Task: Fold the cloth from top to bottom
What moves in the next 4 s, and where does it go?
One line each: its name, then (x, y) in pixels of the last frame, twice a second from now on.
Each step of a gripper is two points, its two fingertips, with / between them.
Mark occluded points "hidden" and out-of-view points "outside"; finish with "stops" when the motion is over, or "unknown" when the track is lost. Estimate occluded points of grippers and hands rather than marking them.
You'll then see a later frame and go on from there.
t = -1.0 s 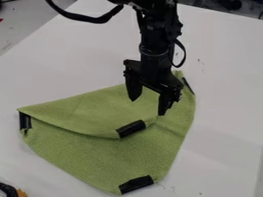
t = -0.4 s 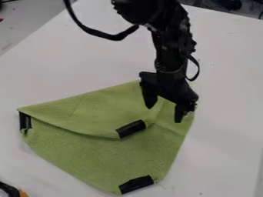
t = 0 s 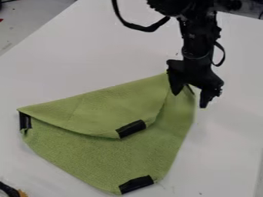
green cloth with black tape: (116, 131) (116, 131) (116, 130) (115, 130) (114, 131) (113, 130) (111, 131) (109, 131) (107, 131)
black robot gripper: (175, 95)/(203, 108) (185, 82)/(210, 95) (185, 81)/(207, 90) (184, 83)/(193, 86) (181, 84)/(186, 84) (174, 75)/(180, 75) (139, 81)/(146, 82) (104, 88)/(113, 89) (68, 94)/(80, 96)

